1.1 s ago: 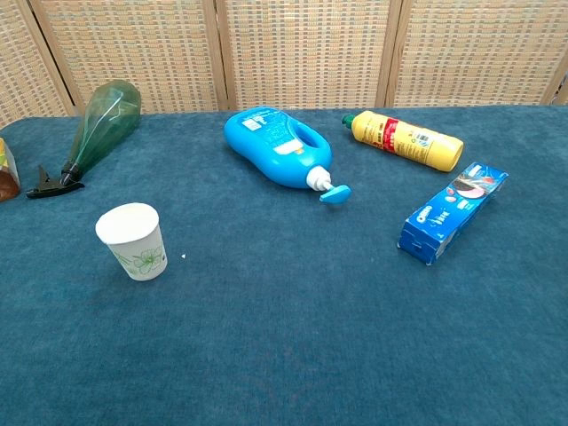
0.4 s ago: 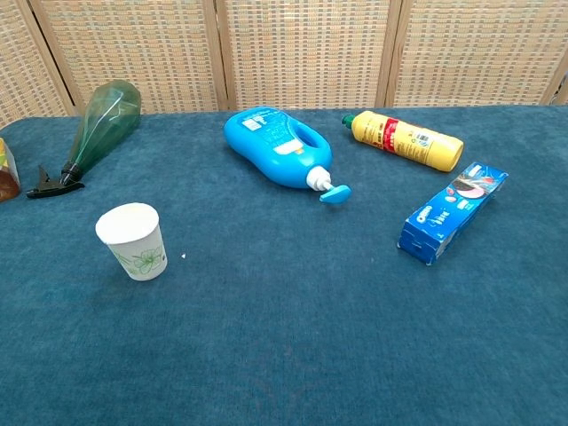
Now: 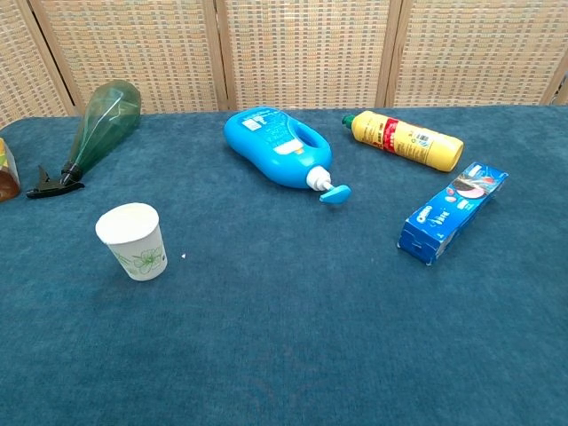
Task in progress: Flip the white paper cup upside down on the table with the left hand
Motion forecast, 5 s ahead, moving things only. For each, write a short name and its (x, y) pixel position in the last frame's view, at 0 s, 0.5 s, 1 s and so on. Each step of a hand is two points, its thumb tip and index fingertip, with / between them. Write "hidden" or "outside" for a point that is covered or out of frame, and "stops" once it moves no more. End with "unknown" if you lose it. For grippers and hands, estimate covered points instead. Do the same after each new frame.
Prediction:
white paper cup with green floral print: (134, 241) (134, 241) (134, 241) (134, 241) (138, 236) (172, 200) (200, 233) (178, 247) (177, 251) stops
left five-fingered robot hand: outside (18, 224)/(60, 154) (111, 257)/(152, 185) (131, 259)/(164, 200) (138, 247)/(162, 212) (169, 209)/(186, 176) (194, 243)/(210, 206) (169, 264)/(193, 211) (177, 268)/(203, 208) (192, 269)/(214, 224) (197, 267)/(217, 233)

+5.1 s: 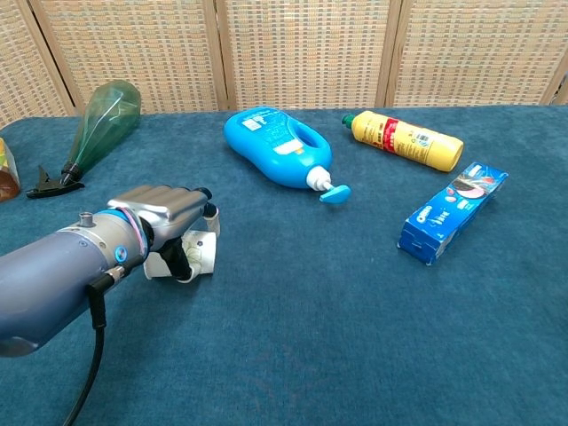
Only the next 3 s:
white paper cup with green floral print: (178, 253) (196, 230) (214, 223) (193, 246) (173, 249) (169, 252) (169, 252)
left five-fingered robot hand: (198, 267)/(217, 234) (217, 241)/(233, 206) (231, 222)/(243, 184) (199, 248)/(215, 209) (162, 254)/(186, 209) (117, 225)/(136, 143) outside

